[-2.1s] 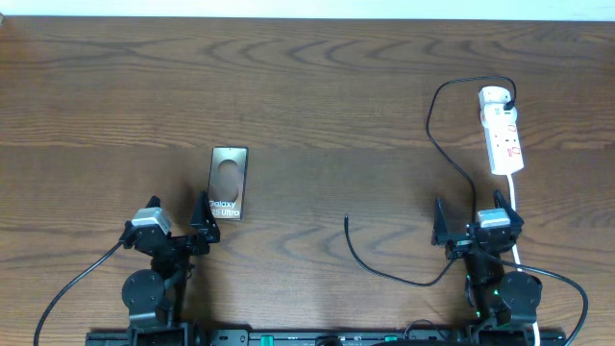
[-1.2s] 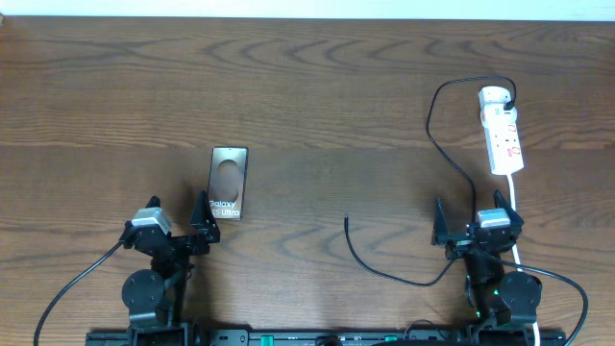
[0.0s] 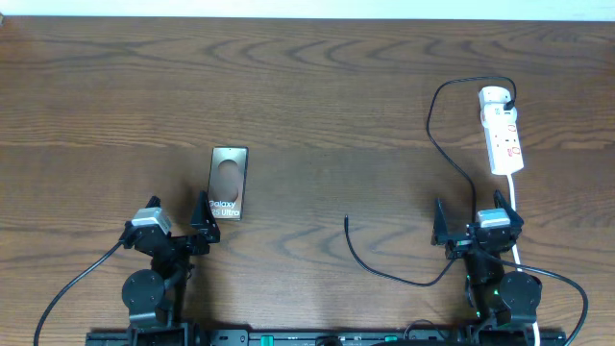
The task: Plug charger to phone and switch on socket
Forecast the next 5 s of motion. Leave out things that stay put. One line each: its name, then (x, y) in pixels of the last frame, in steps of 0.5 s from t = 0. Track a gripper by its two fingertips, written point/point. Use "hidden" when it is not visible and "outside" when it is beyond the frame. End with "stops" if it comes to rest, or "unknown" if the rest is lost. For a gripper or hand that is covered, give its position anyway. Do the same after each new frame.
robot's left gripper: (162, 197)/(205, 193) (162, 197)/(205, 193) (159, 185)/(203, 180) (163, 141)/(208, 134) (165, 146)/(210, 142) (165, 147)/(210, 142) (192, 159)/(232, 155) (201, 164)/(241, 164) (203, 166)/(243, 165) (210, 175)/(249, 175) (211, 178)/(249, 178)

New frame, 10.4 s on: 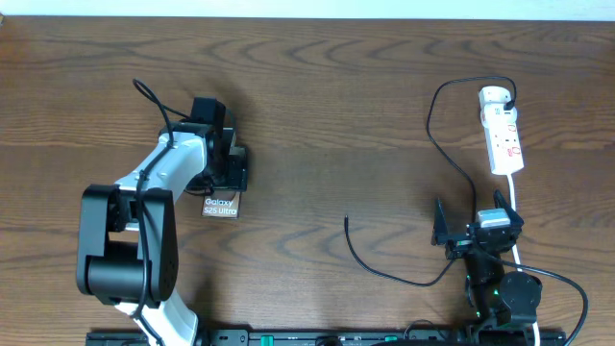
Galaxy smartphone: (225, 181) (227, 151) (229, 109) (218, 104) (222, 108) (220, 113) (210, 125) (203, 142) (199, 161) (196, 176) (198, 170)
robot's left gripper: (212, 182)/(243, 183) (211, 153)/(245, 153) (224, 115)/(249, 99) (221, 121)/(211, 81) (231, 129)/(214, 85) (232, 129)/(214, 85) (215, 126)/(208, 87) (188, 177)/(203, 143) (187, 192)/(208, 163) (187, 190)/(208, 161) (193, 179)/(213, 150)
robot's right gripper: (438, 200)/(492, 192) (438, 200)/(492, 192) (438, 200)/(492, 192) (438, 200)/(492, 192) (438, 200)/(492, 192) (438, 200)/(492, 192) (438, 200)/(492, 192) (438, 200)/(492, 192) (438, 200)/(492, 192) (436, 197)/(491, 186) (437, 182)/(493, 167)

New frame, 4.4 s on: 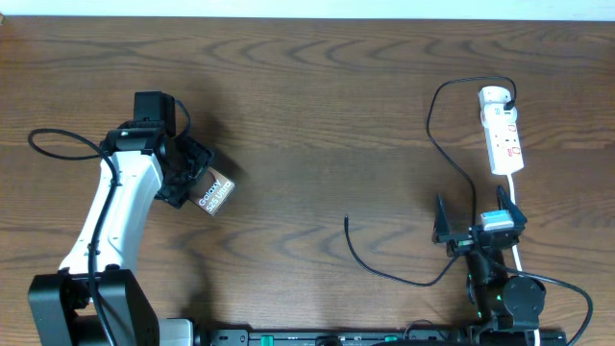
Galaxy smartphone: (196, 177) (198, 171) (200, 168) (203, 168) (206, 164) (208, 161) (208, 158) (209, 157) (211, 158) (214, 158) (217, 158)
robot's left gripper: (187, 190)/(208, 162) (191, 182)/(211, 153) (197, 180)/(213, 149) (201, 181)/(212, 148) (210, 178)/(216, 143) (214, 171)/(216, 136) (215, 171)/(217, 135) (217, 172)/(219, 137) (217, 173)/(218, 138) (219, 173)/(215, 138) (222, 172)/(215, 138)
robot's right gripper: (438, 196)/(494, 187) (434, 193)/(489, 180) (409, 115)/(451, 96) (345, 97)/(348, 75) (292, 100)/(304, 95) (280, 96)/(294, 103) (263, 120)/(271, 129) (253, 129)/(261, 137) (248, 131)/(258, 139) (234, 143)/(245, 149) (225, 149)/(239, 152)

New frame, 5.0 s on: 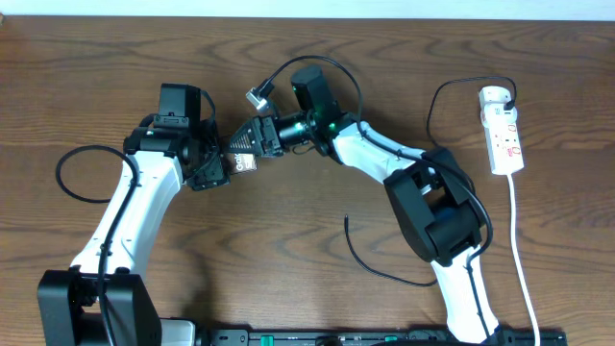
Galaxy smartphone: (217, 158) (220, 157) (222, 157) (222, 156) (222, 156) (222, 156) (222, 156) (222, 156) (227, 151) (239, 140) (251, 130)
robot's left gripper: (222, 172)/(215, 138) (226, 170)/(218, 136) (228, 170)/(220, 136) (228, 170)/(220, 136) (229, 170)/(221, 136) (228, 170)/(221, 135) (228, 170)/(221, 135) (228, 170)/(221, 134) (227, 172)/(223, 131) (227, 154)/(231, 112) (212, 141)/(221, 98)
robot's right gripper: (225, 149)/(239, 152) (224, 149)/(237, 152) (221, 156)/(230, 157) (223, 155)/(228, 156) (224, 155)/(228, 155) (226, 155)/(228, 155) (227, 155)/(227, 155) (227, 155)/(227, 155) (227, 156)/(227, 156) (233, 151)/(233, 151) (246, 141)/(246, 141)

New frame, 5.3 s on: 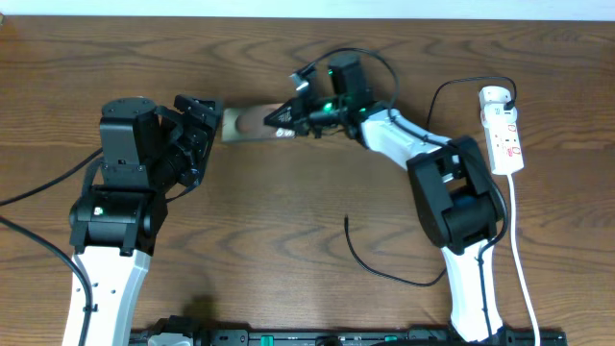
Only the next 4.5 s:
Galaxy smartphone: (258, 123) (253, 87) (234, 89) (230, 88) (230, 84) (229, 84) (224, 90) (223, 90) (225, 86) (228, 82)
robot's left gripper: (206, 142)/(219, 102) (203, 142)/(220, 103) (206, 127)/(222, 89) (209, 116)/(218, 77) (207, 104)/(214, 66) (210, 99)/(218, 62) (211, 95)/(218, 62) (213, 90)/(218, 62) stops
robot's right gripper: (270, 119)/(270, 120) (267, 84)/(267, 85) (240, 91)/(240, 91) (238, 87)/(238, 88) (239, 83)/(239, 83) (238, 84)/(238, 84) (227, 93)/(227, 93) (227, 90)/(228, 90) (231, 89)/(231, 90) (237, 84)/(237, 84)

